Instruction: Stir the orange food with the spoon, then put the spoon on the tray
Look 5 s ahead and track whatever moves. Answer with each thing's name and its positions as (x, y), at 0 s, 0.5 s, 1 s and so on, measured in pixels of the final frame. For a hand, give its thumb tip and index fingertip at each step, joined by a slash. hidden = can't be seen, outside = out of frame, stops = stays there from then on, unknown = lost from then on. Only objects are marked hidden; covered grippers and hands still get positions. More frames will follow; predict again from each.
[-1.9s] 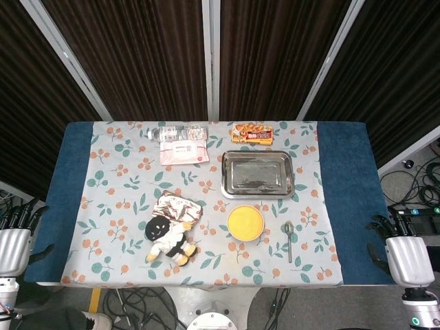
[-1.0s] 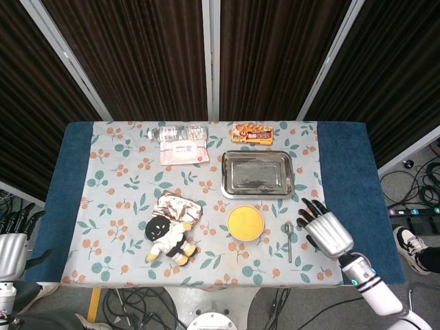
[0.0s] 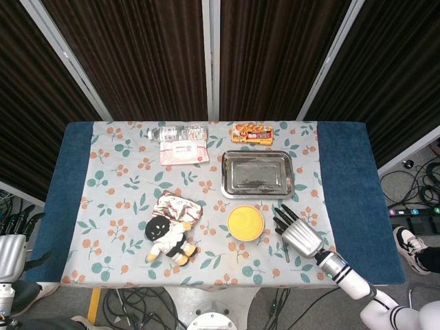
metal spoon: (285, 241) (283, 241) (281, 239) (275, 232) (250, 219) (241, 224) (239, 227) (238, 229) (239, 231) (243, 232) (250, 230)
left robot hand: (51, 252)/(45, 214) (50, 254)/(43, 215) (50, 253)/(43, 215) (50, 252)/(43, 214) (47, 254)/(40, 216) (47, 254)/(40, 216) (47, 254)/(40, 216) (45, 256)/(38, 218) (44, 258)/(37, 219) (47, 257)/(39, 219) (48, 256)/(41, 219)
right robot hand: (283, 239)/(275, 230) (281, 240)/(272, 232) (281, 239)/(272, 230) (274, 232)/(265, 223) (250, 219)/(241, 210) (241, 225)/(231, 216) (239, 226)/(228, 217) (235, 234)/(222, 229) (232, 241)/(218, 238) (237, 246)/(225, 244) (261, 247)/(250, 243)

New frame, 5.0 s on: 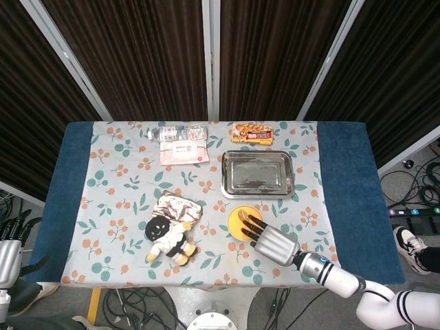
metal spoon: (250, 230) (250, 225) (250, 225) (250, 225) (249, 227) (244, 234) (244, 236) (247, 234) (248, 229) (247, 223) (247, 221)
right robot hand: (261, 247)/(250, 243) (269, 240)/(261, 234) (266, 235)/(256, 223) (262, 231)/(251, 215) (257, 230)/(245, 214) (251, 229)/(240, 213) (239, 242)/(220, 212) (245, 245)/(222, 215) (258, 233)/(239, 206) (262, 215)/(247, 189) (263, 216)/(252, 198)

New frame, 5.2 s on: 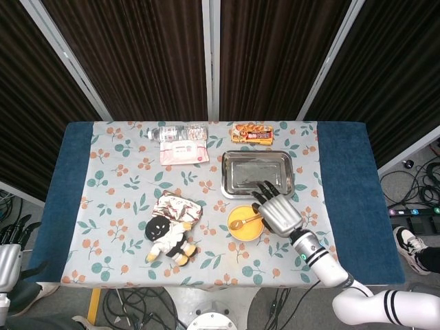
metal spoon: (247, 221) (247, 221) (247, 221) (247, 221) (248, 221) (250, 221) (256, 213) (259, 209) (252, 208) (253, 213) (257, 209)
right robot hand: (263, 221)/(254, 208) (256, 224)/(247, 212) (255, 225)/(246, 211) (254, 224)/(245, 210) (253, 222)/(245, 210) (252, 220)/(245, 209) (255, 211)/(247, 201) (257, 208)/(247, 201) (252, 206)/(239, 206) (254, 208)/(240, 207) (258, 205)/(245, 203)

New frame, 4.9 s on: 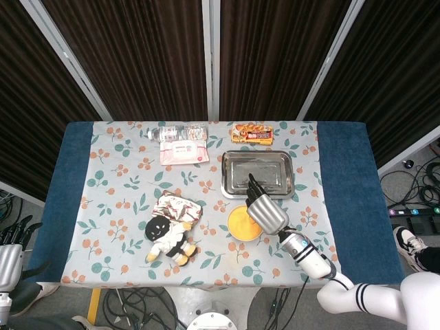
metal spoon: (258, 209) (249, 208) (252, 212) (252, 210) (250, 209) (246, 213) (246, 213) (248, 207) (251, 198) (263, 182) (266, 177)
right robot hand: (259, 206)/(247, 201) (251, 205)/(236, 208) (254, 206)/(239, 205) (253, 206)/(238, 207) (251, 205)/(233, 204) (245, 207)/(230, 201) (244, 208)/(230, 197) (248, 201)/(234, 190) (251, 194)/(240, 180) (261, 180)/(255, 165) (267, 173)/(262, 152)

